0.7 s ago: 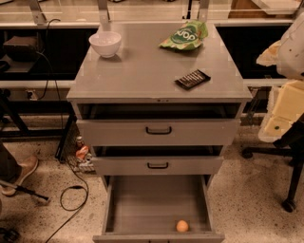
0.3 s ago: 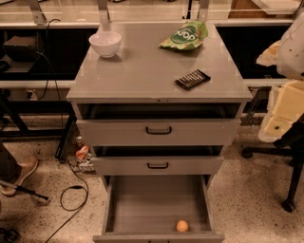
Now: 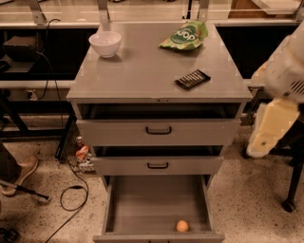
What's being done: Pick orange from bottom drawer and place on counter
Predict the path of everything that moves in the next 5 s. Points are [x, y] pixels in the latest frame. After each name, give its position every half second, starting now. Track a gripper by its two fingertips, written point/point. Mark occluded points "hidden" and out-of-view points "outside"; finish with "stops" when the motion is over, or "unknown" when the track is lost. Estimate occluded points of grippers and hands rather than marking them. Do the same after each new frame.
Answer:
robot gripper with yellow fingers: [255, 154]/[253, 80] [230, 188]/[242, 117] [221, 205]/[238, 135] [218, 209]/[236, 144] [214, 207]/[233, 150] [205, 207]/[228, 161] [196, 206]/[223, 172] [189, 208]/[218, 182] [187, 209]/[218, 186] [183, 209]/[218, 196] [175, 211]/[212, 208]

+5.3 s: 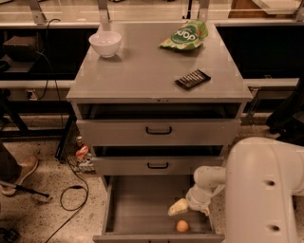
orange: [182, 226] [182, 226] [182, 226] [180, 227] [176, 225] [174, 222] hidden hidden [185, 188] [193, 183] [192, 182]
robot gripper with yellow fingers: [170, 213]/[208, 214] [164, 217]/[201, 220] [158, 221]/[194, 224] [157, 224]/[188, 226] [162, 227]/[181, 227] [167, 227]/[176, 228] [169, 226]/[175, 227] [174, 222]/[180, 222] [181, 213]/[185, 214] [193, 210]/[195, 212] [195, 210]/[197, 213]

